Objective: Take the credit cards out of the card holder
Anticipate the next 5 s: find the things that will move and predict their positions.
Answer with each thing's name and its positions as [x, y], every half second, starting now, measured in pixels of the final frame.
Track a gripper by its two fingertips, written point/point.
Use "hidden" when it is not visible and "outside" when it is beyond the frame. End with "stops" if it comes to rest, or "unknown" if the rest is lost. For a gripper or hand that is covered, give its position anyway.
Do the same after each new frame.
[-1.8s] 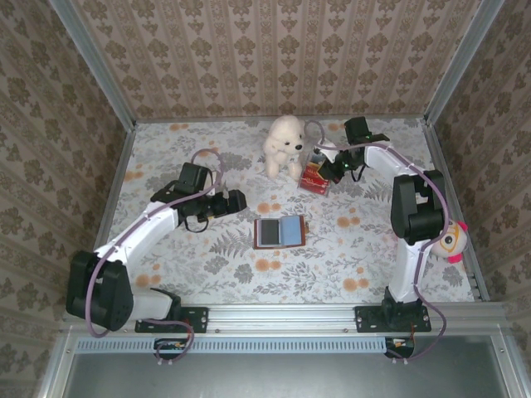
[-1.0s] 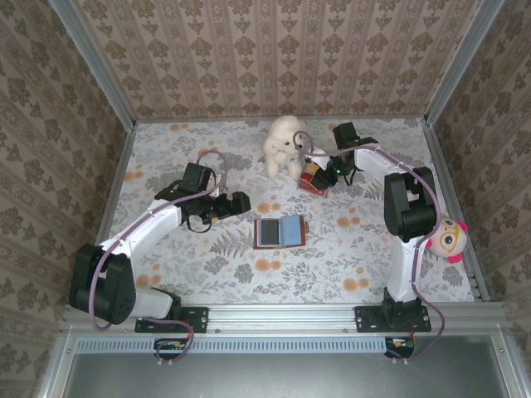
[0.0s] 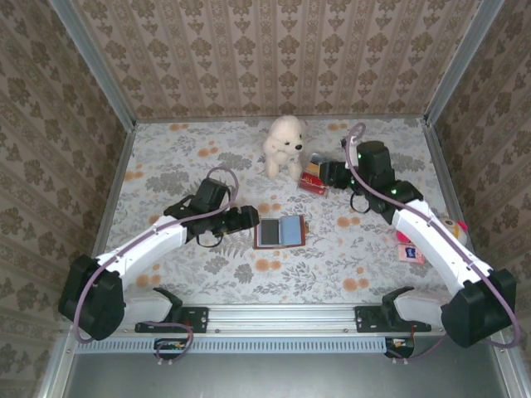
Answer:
robot's left gripper: [235, 227]/[256, 220] [252, 232]/[261, 229] [257, 231]/[261, 230] [259, 233]/[261, 232] [259, 233]/[261, 233] [259, 234]/[260, 233] [259, 234]/[261, 233] [259, 234]/[260, 233] [253, 235]/[256, 234] [250, 234]/[252, 233] [260, 226]/[261, 225]
robot's right gripper: [322, 168]/[337, 167] [286, 221]/[295, 223] [277, 232]/[280, 233] stops

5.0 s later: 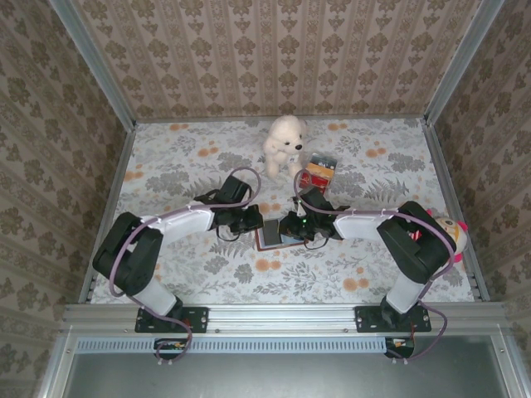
black card: [271, 233] [271, 233] [271, 233] [272, 232] [274, 231] [273, 231] [277, 229] [284, 220] [281, 196] [276, 183] [276, 180]
robot's left gripper: [260, 225]/[261, 225] [260, 231]/[260, 231] [259, 231]/[260, 231] [257, 231]/[259, 230] [257, 230]/[258, 230] [257, 230]/[258, 230] [256, 230]/[257, 229] [252, 222]/[260, 218] [259, 192]/[270, 182] [272, 179]/[273, 177] [272, 175]/[272, 175]
robot's right gripper: [280, 231]/[283, 232] [279, 232]/[282, 234] [279, 233]/[279, 233] [283, 231]/[283, 231] [281, 232]/[285, 233] [279, 233]/[281, 234] [288, 230]/[288, 230] [292, 220]/[292, 220] [288, 195]/[288, 195] [283, 185]/[283, 185] [279, 181]/[279, 183]

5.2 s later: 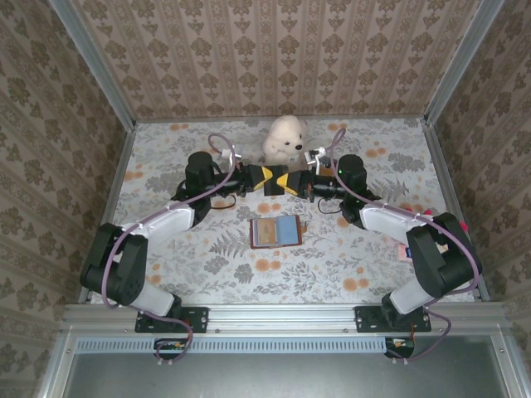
black card: [275, 180] [300, 165] [318, 150] [325, 146] [325, 155] [325, 156] [326, 155] [327, 158] [328, 161] stops
robot's left gripper: [271, 176]/[271, 175] [242, 199]/[256, 190] [214, 203]/[239, 194] [190, 201]/[217, 190] [188, 204]/[215, 193] [190, 207]/[216, 196] [192, 209]/[218, 198] [193, 210]/[219, 199] [194, 210]/[220, 199] [195, 210]/[221, 199] [198, 211]/[224, 200]
robot's right gripper: [278, 182]/[278, 182] [295, 170]/[295, 170] [328, 149]/[328, 149] [329, 145]/[329, 145] [329, 157]/[329, 157] [329, 155]/[329, 155] [330, 155]/[330, 154] [332, 153]/[332, 153] [332, 161]/[332, 161] [332, 166]/[332, 166] [332, 164]/[334, 161]

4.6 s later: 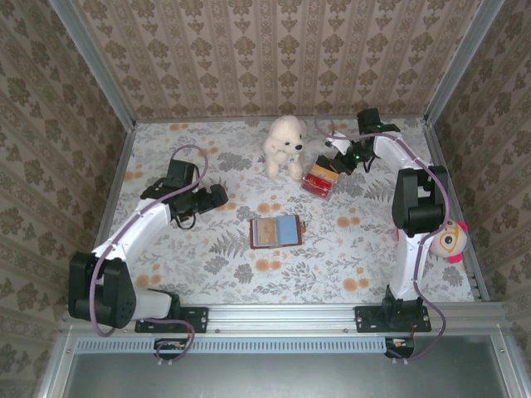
robot's left gripper: [196, 210]/[221, 199] [199, 211]/[224, 200] [205, 212]/[231, 203] [225, 220]/[251, 214] [231, 224]/[257, 217] [233, 226]/[250, 219] [251, 225]/[256, 224] [255, 226]/[256, 225] [254, 227]/[255, 227] [250, 223]/[254, 222] [248, 229]/[251, 228]
robot's right gripper: [332, 166]/[333, 165] [332, 163]/[334, 160] [334, 150]/[339, 148] [328, 176]/[336, 177] [283, 218]/[299, 217] [273, 229]/[279, 229] [276, 227]/[280, 228] [273, 228]/[276, 229] [271, 228]/[274, 228] [268, 226]/[273, 226] [267, 231]/[271, 231]

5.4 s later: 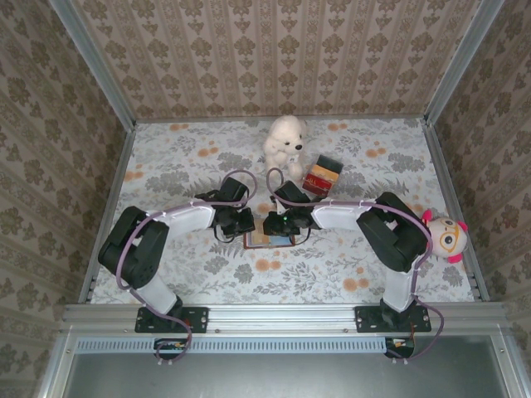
robot's left gripper: [249, 230]/[251, 229] [248, 229]/[250, 228] [248, 228]/[250, 228] [248, 228]/[251, 227] [245, 228]/[251, 225] [246, 229]/[249, 227] [250, 227]/[254, 225] [249, 228]/[254, 226] [252, 230]/[255, 228] [253, 229]/[255, 228] [261, 228]/[264, 226]
robot's right gripper: [265, 232]/[269, 232] [268, 232]/[268, 232] [269, 231]/[269, 231] [270, 231]/[271, 231] [266, 231]/[274, 233] [267, 232]/[276, 232] [269, 232]/[276, 232] [269, 232]/[276, 232] [269, 232]/[275, 232] [268, 232]/[275, 232] [274, 224]/[284, 225]

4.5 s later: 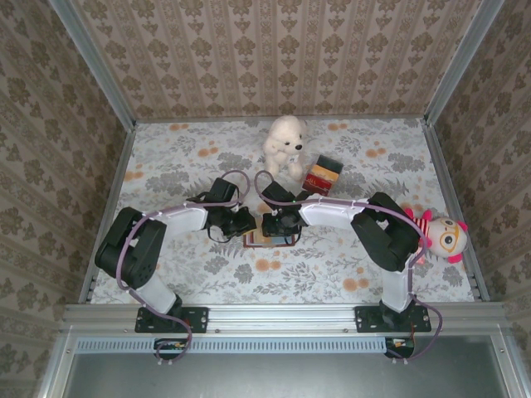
brown card holder: [269, 231] [271, 231] [274, 231] [275, 231] [277, 231] [280, 231] [279, 231] [265, 232] stops
gold card: [262, 230] [269, 229] [275, 228] [281, 228] [285, 229] [288, 229] [287, 229] [272, 229] stops
robot's left gripper: [253, 229]/[255, 228] [261, 228]/[264, 226] [273, 224]/[278, 221] [276, 224]/[282, 221] [274, 227]/[277, 225] [273, 230]/[276, 229] [270, 230]/[273, 229] [253, 232]/[257, 230] [254, 223]/[257, 221] [256, 223]/[258, 222] [258, 225]/[261, 223]
robot's right gripper: [268, 232]/[275, 232] [274, 224]/[284, 225] [290, 217]/[303, 219] [290, 214]/[303, 217] [287, 223]/[293, 224] [288, 227]/[293, 228] [291, 222]/[296, 223] [291, 221]/[297, 222] [274, 220]/[279, 219] [274, 225]/[277, 225] [276, 226]/[281, 226]

